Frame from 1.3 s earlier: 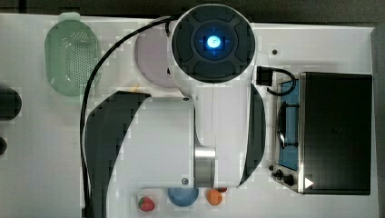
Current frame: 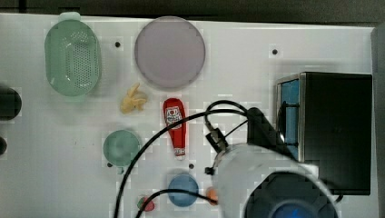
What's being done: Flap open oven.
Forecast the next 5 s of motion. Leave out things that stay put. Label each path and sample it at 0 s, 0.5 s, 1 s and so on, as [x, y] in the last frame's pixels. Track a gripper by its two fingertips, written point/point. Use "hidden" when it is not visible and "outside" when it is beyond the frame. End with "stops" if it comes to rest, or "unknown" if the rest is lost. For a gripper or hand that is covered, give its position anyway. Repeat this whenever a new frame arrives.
blue oven door with black handle: [289, 124] [289, 124] [289, 124] [289, 124] [289, 124] [288, 124] [283, 124] [265, 123] [258, 123] [255, 123] hidden
gripper: [233, 162]/[225, 150] [280, 149]/[269, 141] [304, 134]/[292, 131] [301, 126]/[291, 125] [299, 129]/[288, 127] [297, 127]/[287, 127] [280, 125]/[270, 125] [252, 121]/[244, 122] [234, 134]/[226, 134] [226, 127]/[219, 125] [216, 98]/[209, 90]

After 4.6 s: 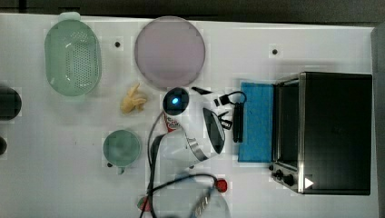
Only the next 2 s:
gripper: [224, 125]/[217, 122] [218, 98]/[210, 89] [230, 123]/[220, 111] stops

